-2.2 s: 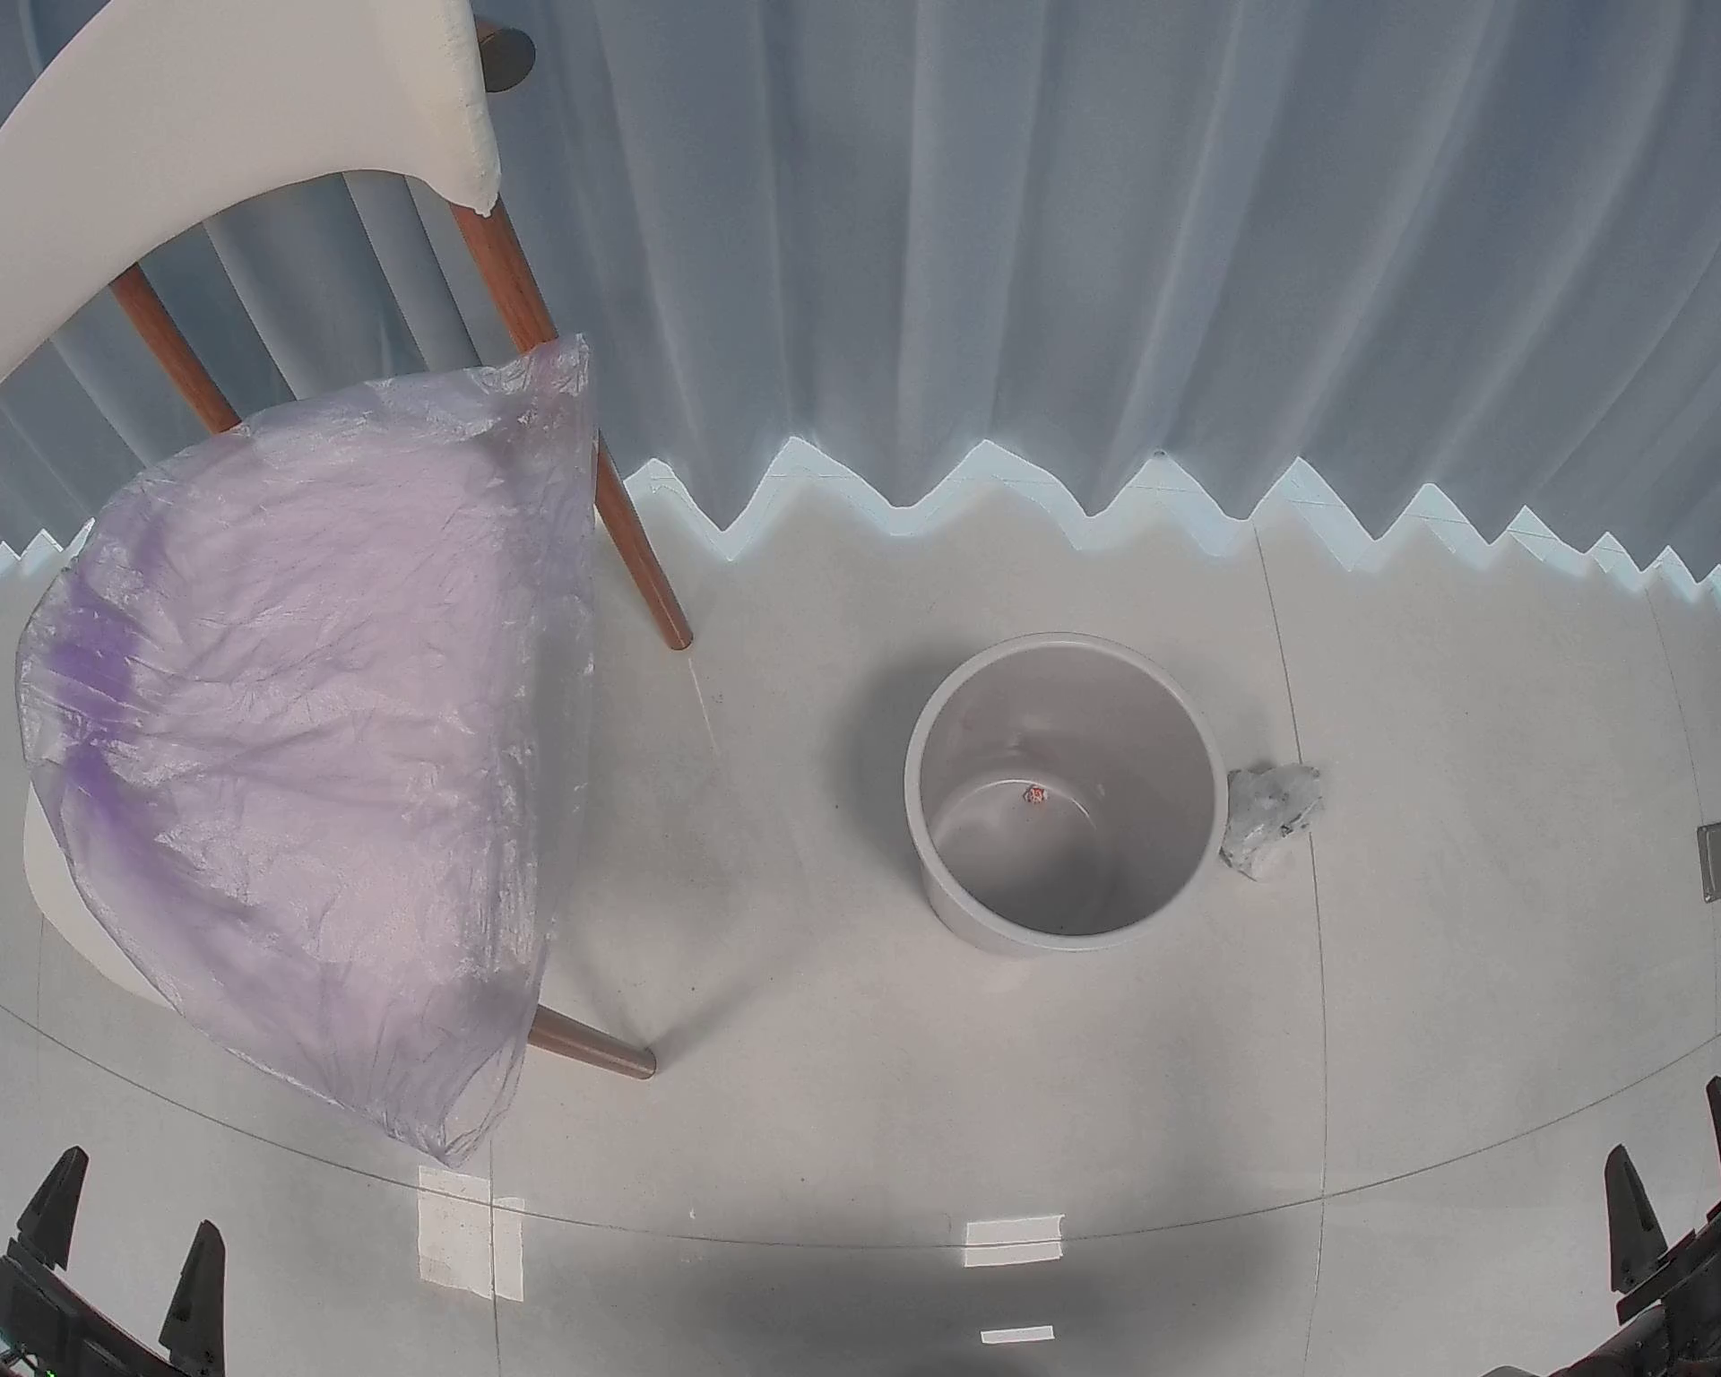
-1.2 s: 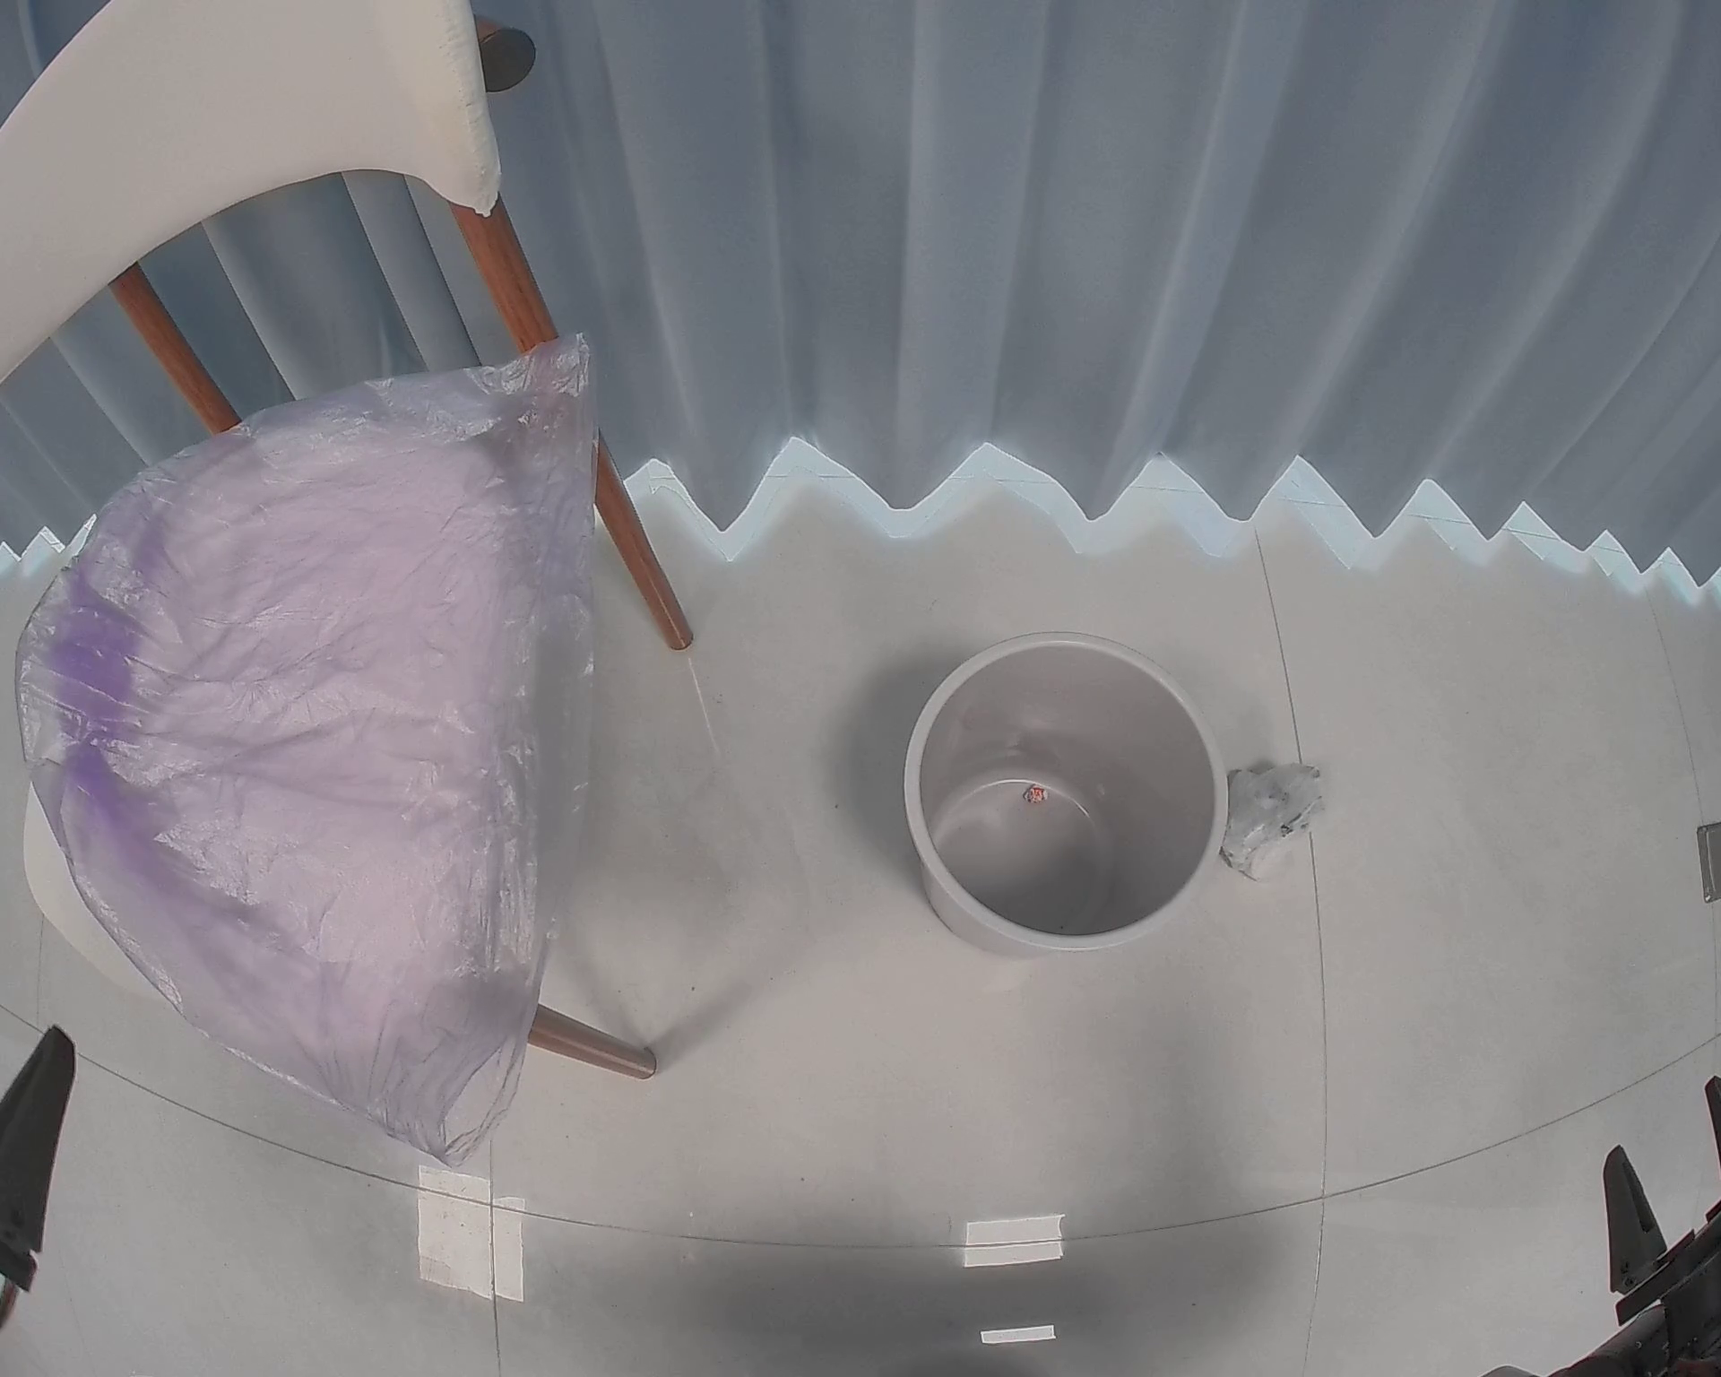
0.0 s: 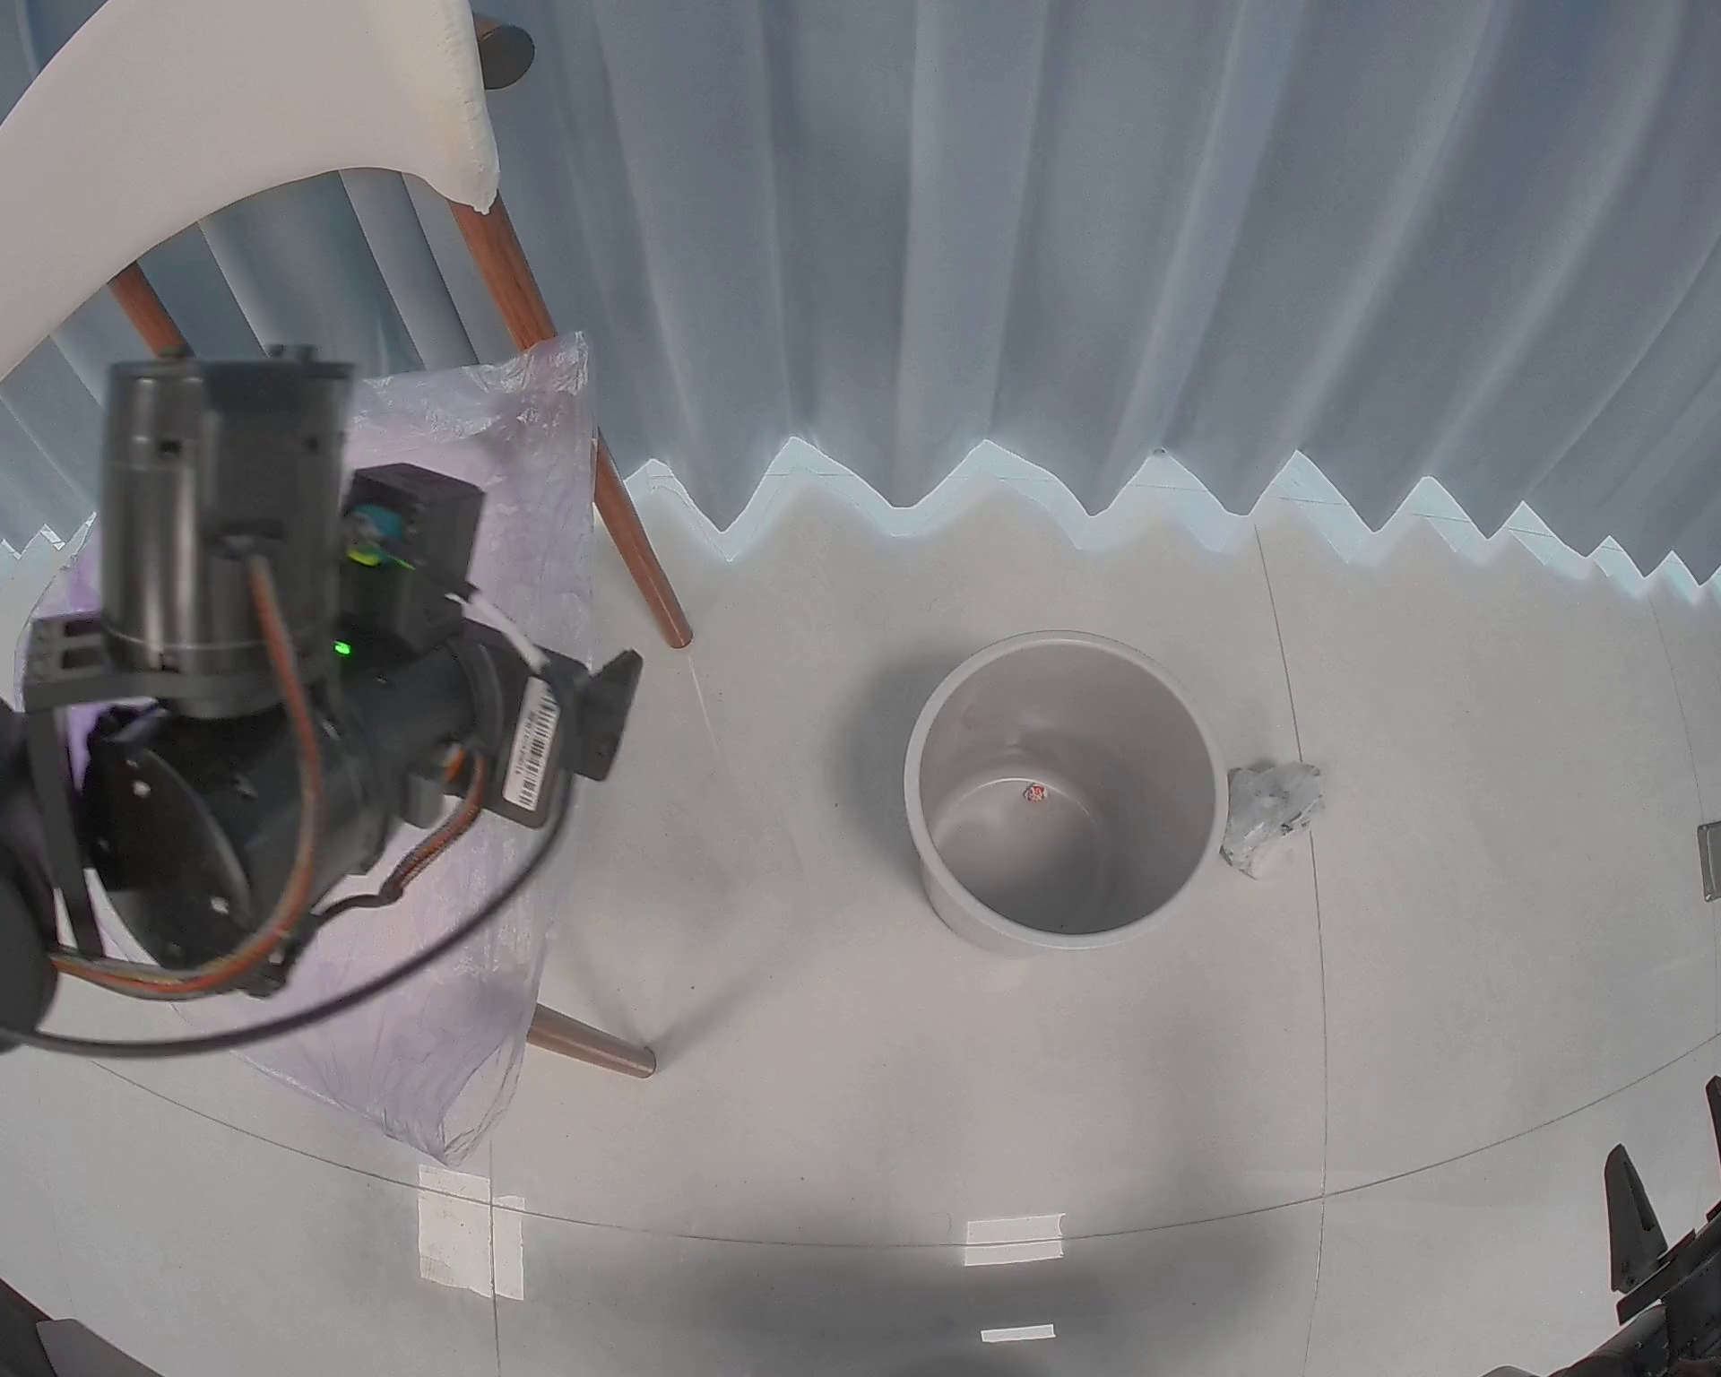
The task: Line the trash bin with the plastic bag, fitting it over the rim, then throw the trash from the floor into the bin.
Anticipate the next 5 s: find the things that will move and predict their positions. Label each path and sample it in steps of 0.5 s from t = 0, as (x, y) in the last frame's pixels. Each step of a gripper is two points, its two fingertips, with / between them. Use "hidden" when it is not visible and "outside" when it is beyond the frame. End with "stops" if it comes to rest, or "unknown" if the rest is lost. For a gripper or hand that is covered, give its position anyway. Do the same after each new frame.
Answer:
purple plastic bag: (328, 737) (328, 737) (328, 737) (328, 737) (321, 733) (317, 724) (466, 696) (877, 686) (1189, 737) (1206, 767) (1210, 788)
robot's left gripper: (420, 590)/(624, 669) (479, 641)/(630, 787) (453, 666)/(590, 812) (441, 671)/(572, 812) (493, 723)/(507, 739) (415, 636)/(424, 641) (533, 479)/(544, 482) (1060, 144)/(1074, 139) (1426, 417)/(1441, 416) (1247, 509)/(1259, 510) (1125, 579)/(1135, 581)

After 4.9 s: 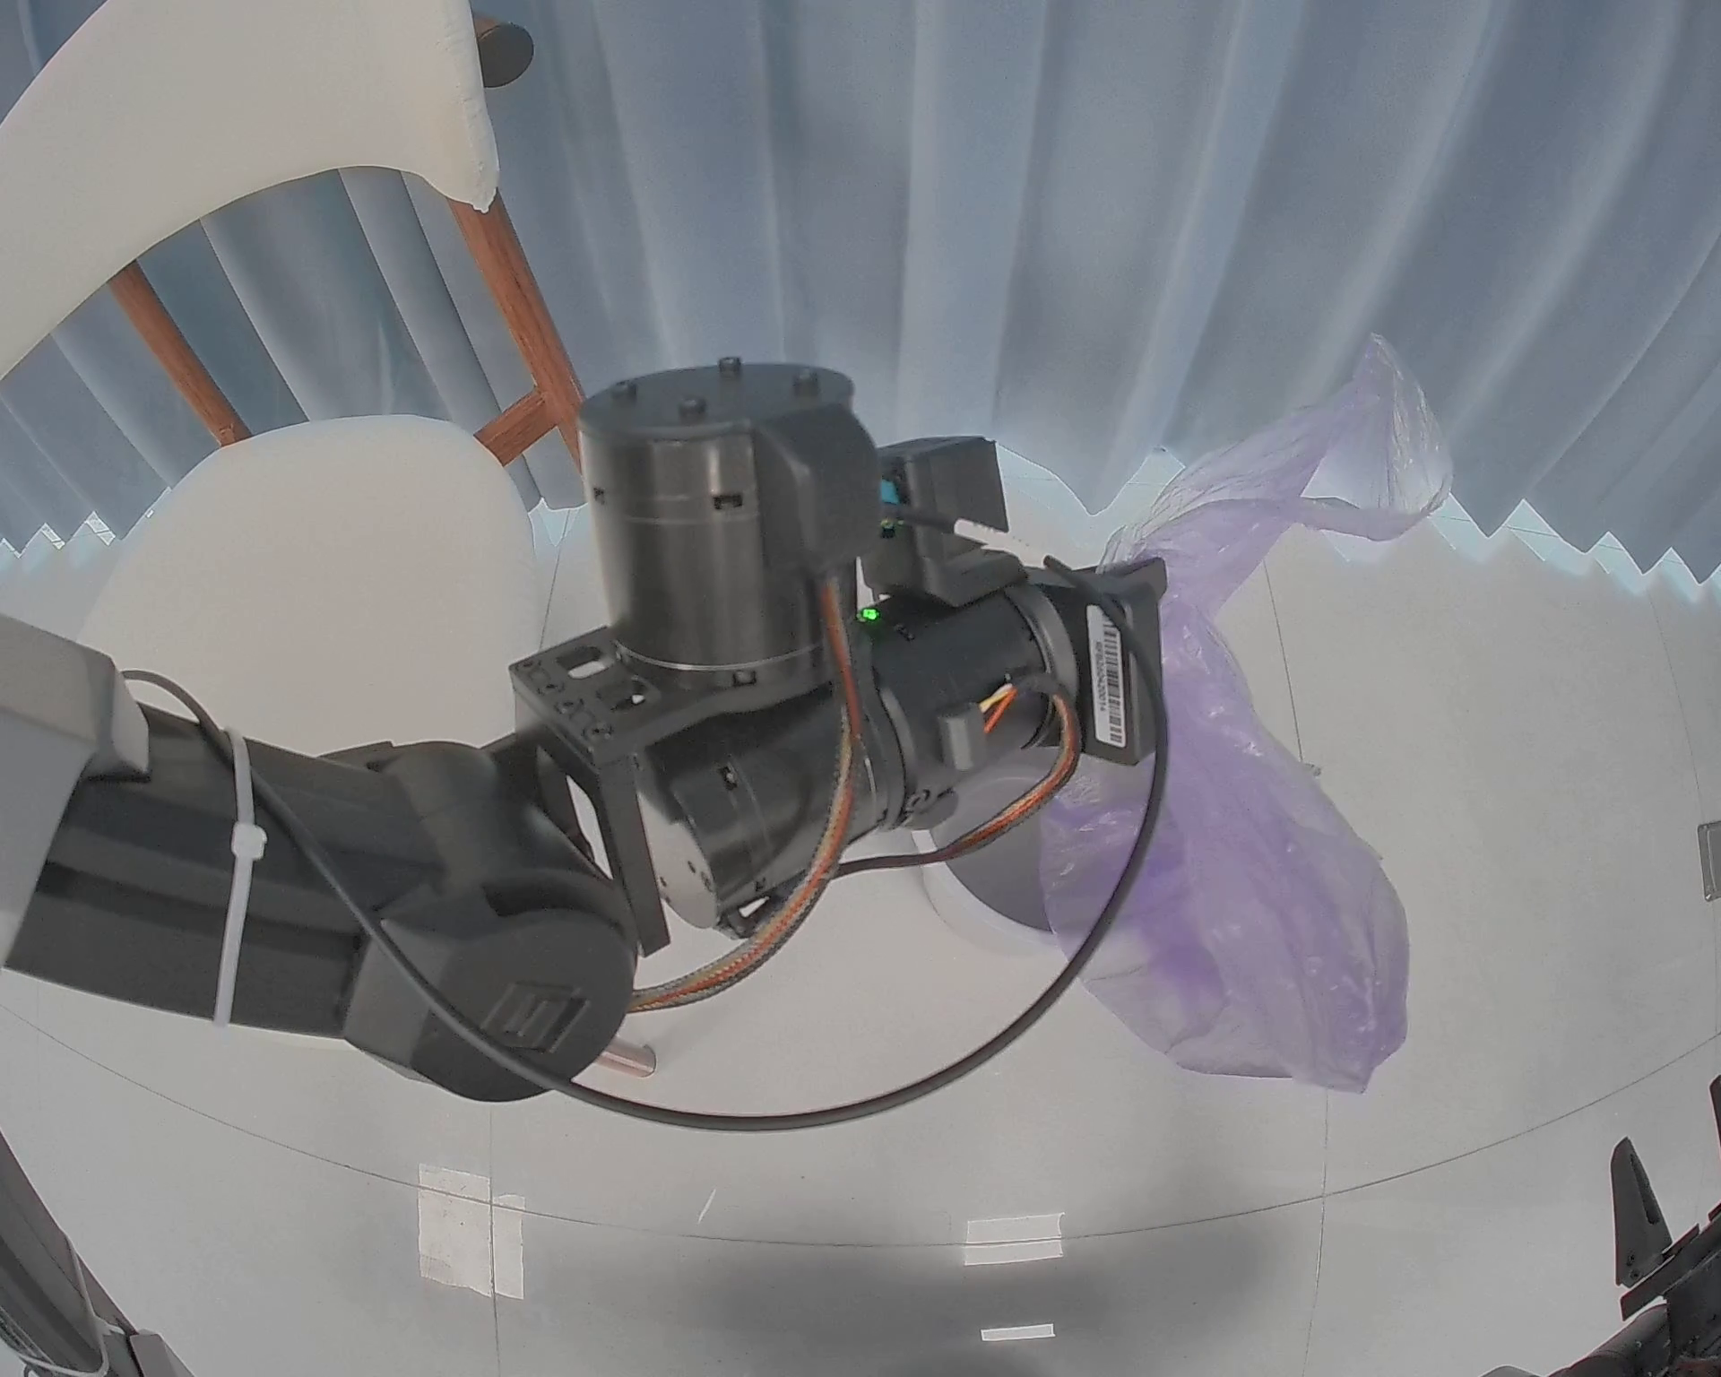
purple plastic bag: (1223, 793) (1156, 766) (1127, 776) (1053, 807) (1036, 837) (1084, 852) (1143, 874) (1038, 908) (971, 922) (915, 931) (858, 940)
robot's left gripper: (1145, 576)/(1155, 577) (1025, 562)/(1034, 565) (1059, 479)/(1070, 481) (1047, 606)/(1057, 608) (1068, 672)/(1078, 676) (1181, 736)/(1191, 740) (1249, 943)/(1258, 948) (934, 857)/(942, 861) (796, 853)/(803, 857) (700, 824)/(708, 828) (696, 788)/(703, 791)
robot's right gripper: (1625, 1147)/(1714, 1091) (1625, 1147)/(1714, 1091) (1625, 1146)/(1715, 1091) (1621, 1150)/(1713, 1091) (1662, 1086)/outside (1535, 853)/(1586, 854) (1394, 518)/(1465, 586) (1405, 487)/(1450, 525) (1178, 629)/(1182, 632) (1001, 735)/(1006, 738) (992, 875)/(997, 876)

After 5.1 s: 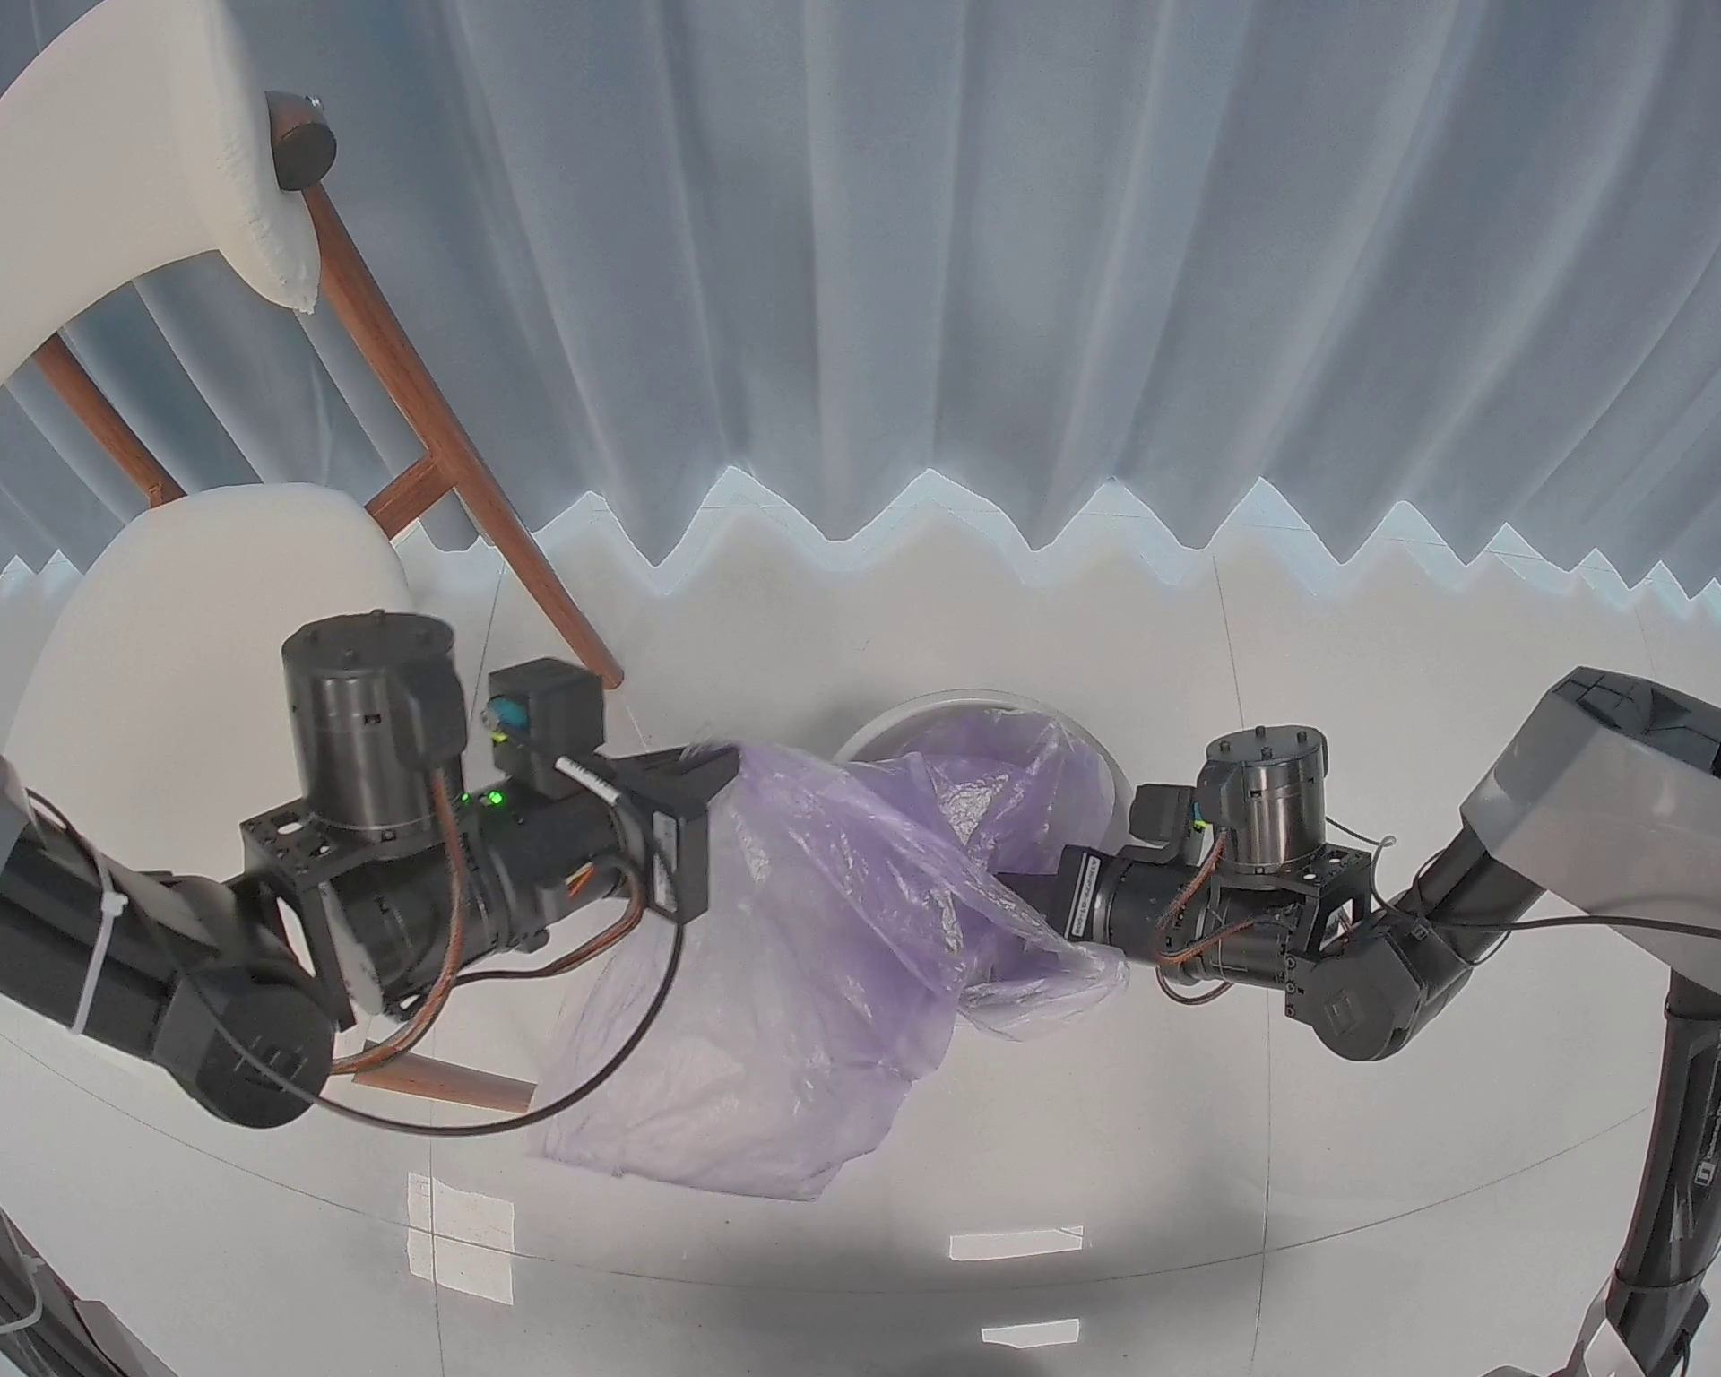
purple plastic bag: (847, 941) (896, 925) (944, 908) (973, 897) (973, 893) (1000, 877) (1035, 882) (1038, 931) (1043, 937) (1043, 924) (1041, 866)
robot's left gripper: (725, 757)/(733, 759) (961, 626)/(969, 629) (1041, 684)/(1050, 686) (1035, 696)/(1043, 698) (1035, 687)/(1044, 690) (1028, 645)/(1036, 648) (961, 755)/(1132, 830) (781, 924)/(949, 1038) (796, 996)/(969, 1067) (957, 977)/(1000, 983) (908, 854)/(914, 851)
robot's right gripper: (998, 890)/(1003, 891) (1050, 880)/(1056, 881) (1292, 850)/(1297, 852) (1210, 946)/(1296, 930) (1099, 939)/(1194, 917) (1128, 888)/(1134, 887) (1230, 807)/(1235, 807) (1265, 820)/(1270, 820) (1272, 818)/(1277, 819) (1273, 825)/(1278, 825) (1284, 806)/(1289, 807)

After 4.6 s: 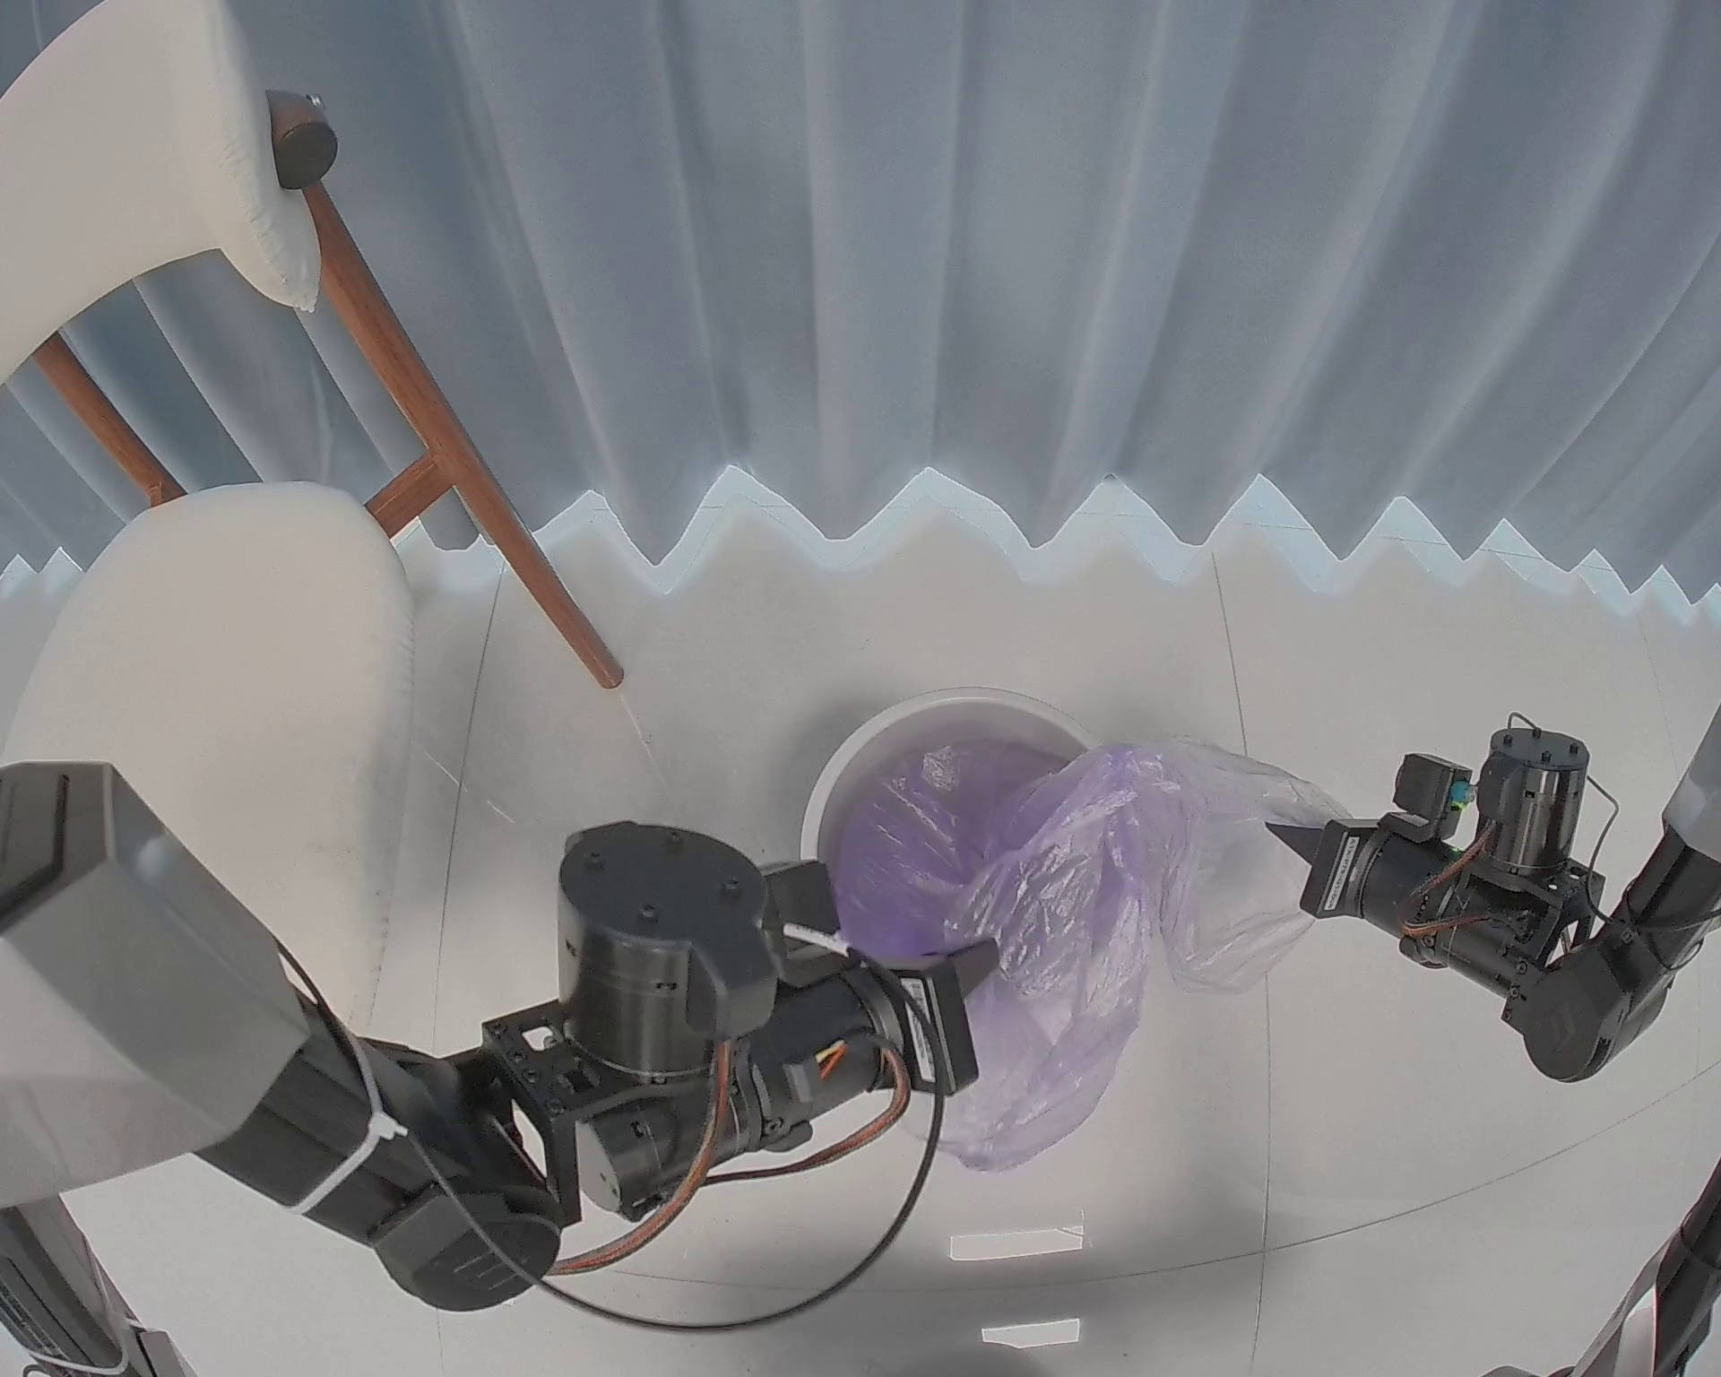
purple plastic bag: (1043, 920) (1040, 853) (1027, 778) (1008, 792) (996, 823) (982, 781) stops
robot's left gripper: (979, 953)/(990, 953) (908, 826)/(914, 822) (853, 659)/(859, 656) (983, 725)/(989, 723) (844, 764)/(850, 766) (803, 698)/(808, 700) (797, 672)/(802, 673) (798, 672)/(803, 673) (798, 664)/(803, 665) stops
robot's right gripper: (1274, 822)/(1280, 822) (1283, 795)/(1289, 796) (1236, 735)/(1241, 738) (1104, 743)/(1110, 745) (1142, 801)/(1148, 802) (1178, 724)/(1183, 724) (1129, 648)/(1206, 675) (1210, 709)/(1291, 790) (1010, 649)/(1097, 788) (987, 763)/(1088, 882) (1007, 732)/(1103, 845)

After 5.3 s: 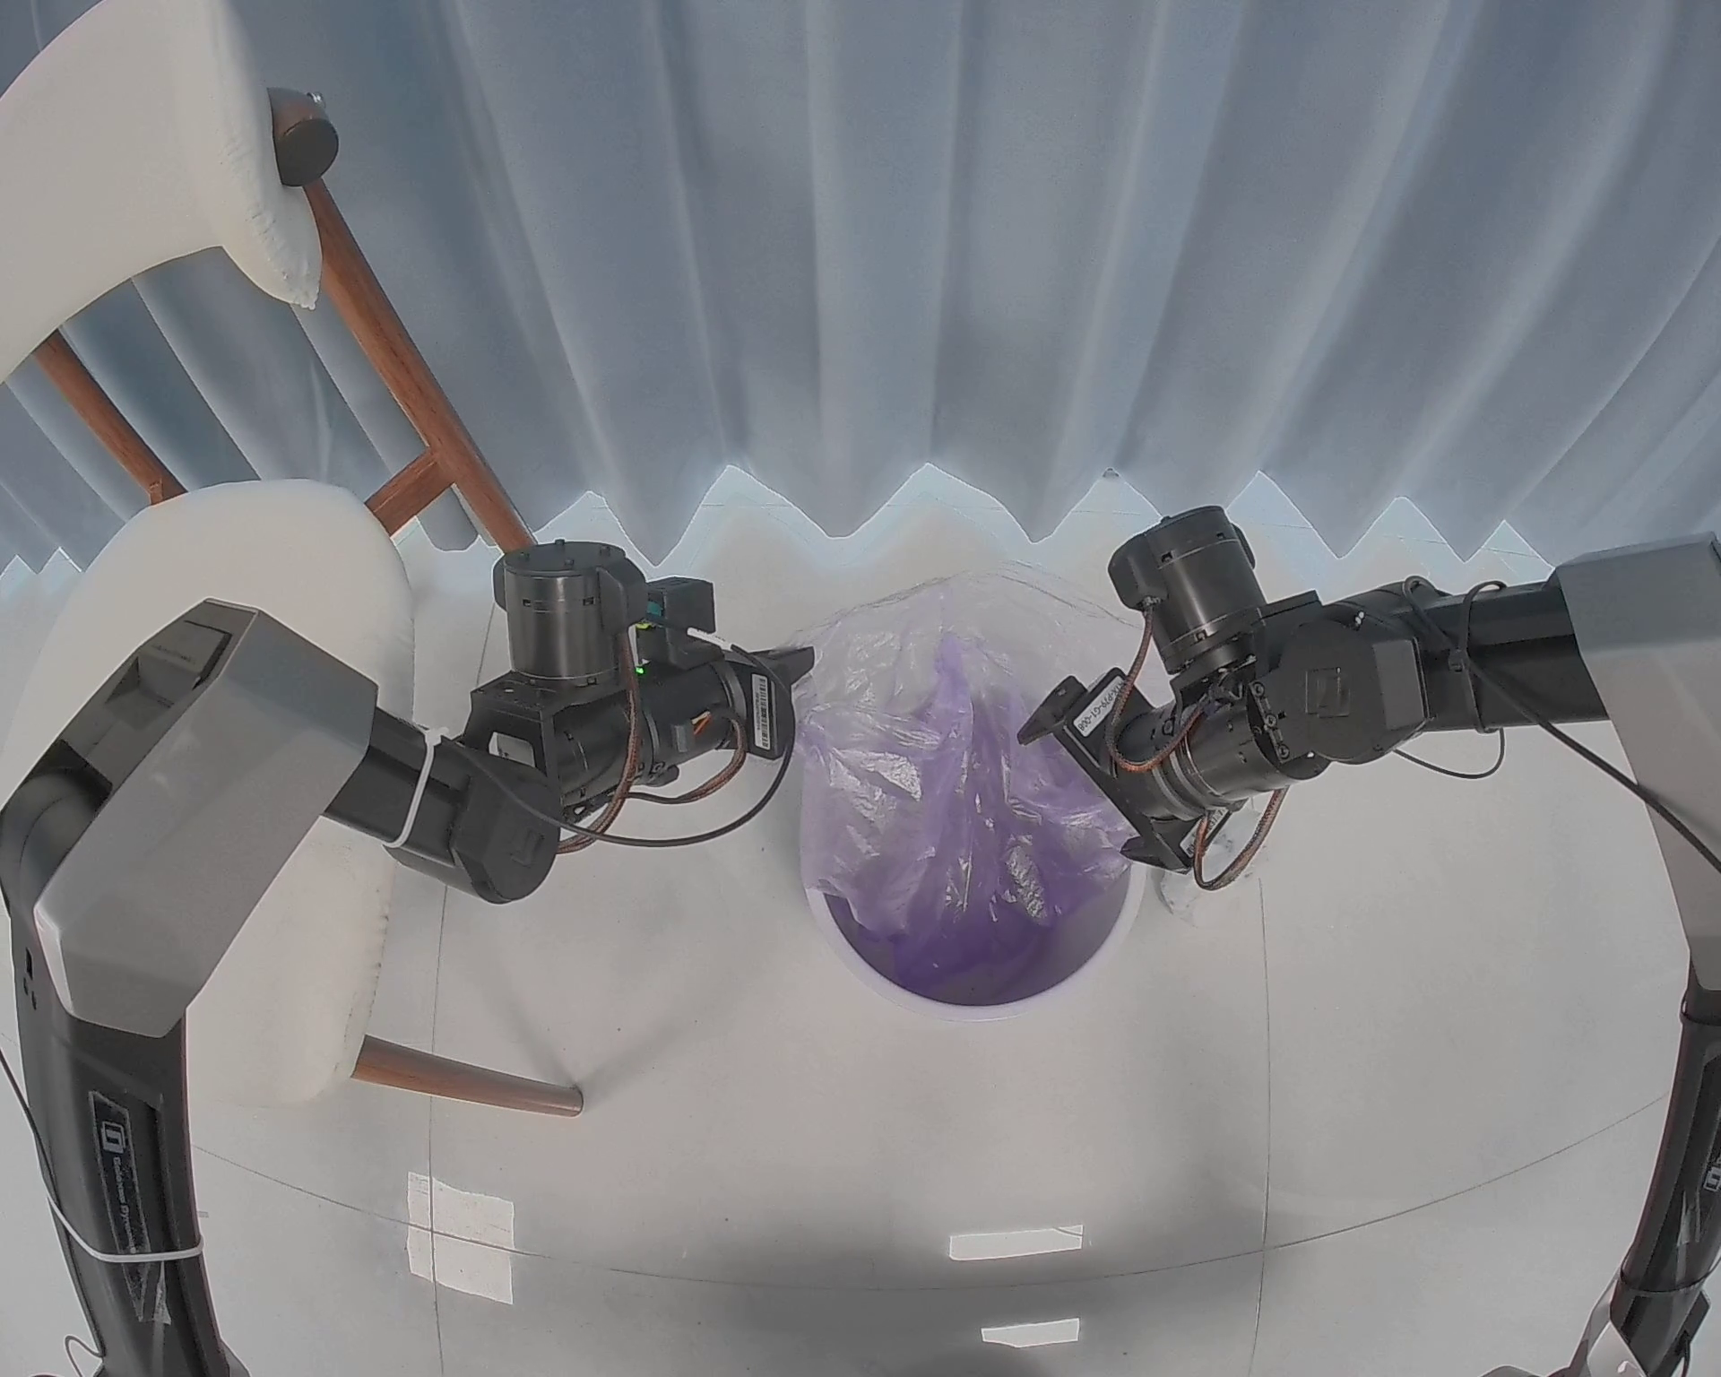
robot's left gripper: (801, 657)/(806, 658) (781, 654)/(787, 655) (762, 685)/(768, 686) (741, 693)/(746, 694) (767, 648)/(772, 648) (756, 702)/(761, 702) (771, 676)/(777, 676) (800, 662)/(806, 662) (816, 651)/(822, 651) (801, 642)/(807, 642) (762, 694)/(768, 695)
robot's right gripper: (1032, 744)/(1129, 852) (1111, 788)/(1121, 797) (1190, 802)/(1196, 805) (1228, 821)/(1233, 822) (1192, 701)/(1198, 703) (1180, 754)/(1191, 759) (1164, 613)/(1237, 705) (986, 606)/(1083, 711) (909, 642)/(1015, 737) (946, 735)/(973, 756) (942, 883)/(950, 888)

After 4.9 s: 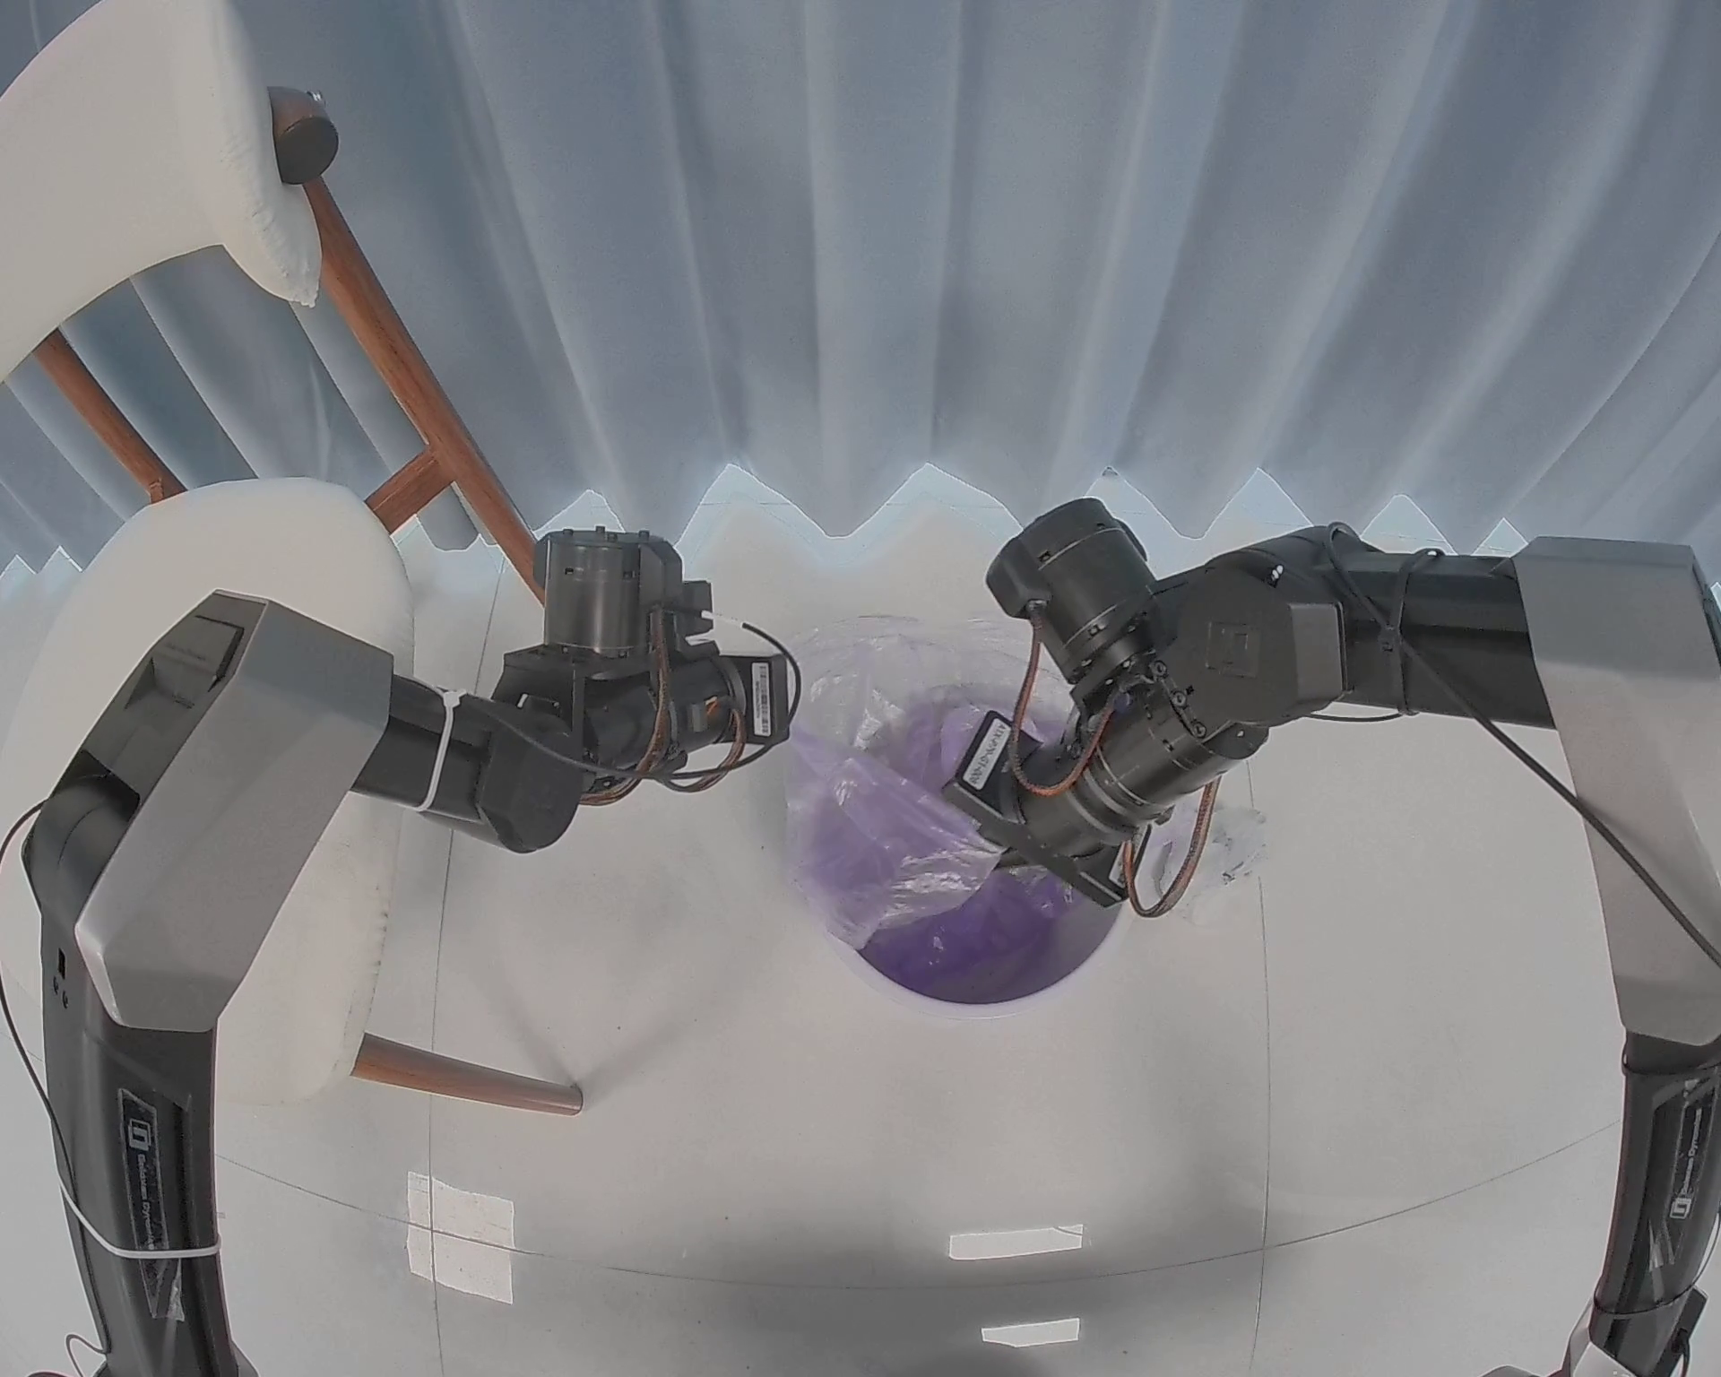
robot's left gripper: (772, 673)/(778, 673) (758, 701)/(764, 702) (746, 742)/(751, 743) (750, 721)/(756, 722) (744, 738)/(749, 739) (741, 750)/(747, 752) (719, 736)/(724, 737) (729, 714)/(734, 715) (743, 715)/(748, 717) (764, 717)/(769, 719) (770, 706)/(775, 708)
robot's right gripper: (973, 864)/(981, 869) (874, 1004)/(882, 1008) (771, 1045)/(831, 1074) (819, 915)/(972, 1009) (916, 809)/(1050, 899) (912, 776)/(1042, 876) (744, 1089)/(910, 1158) (694, 1045)/(858, 1121) (1008, 748)/(1130, 857) (980, 760)/(1087, 854) (1048, 841)/(1054, 847)

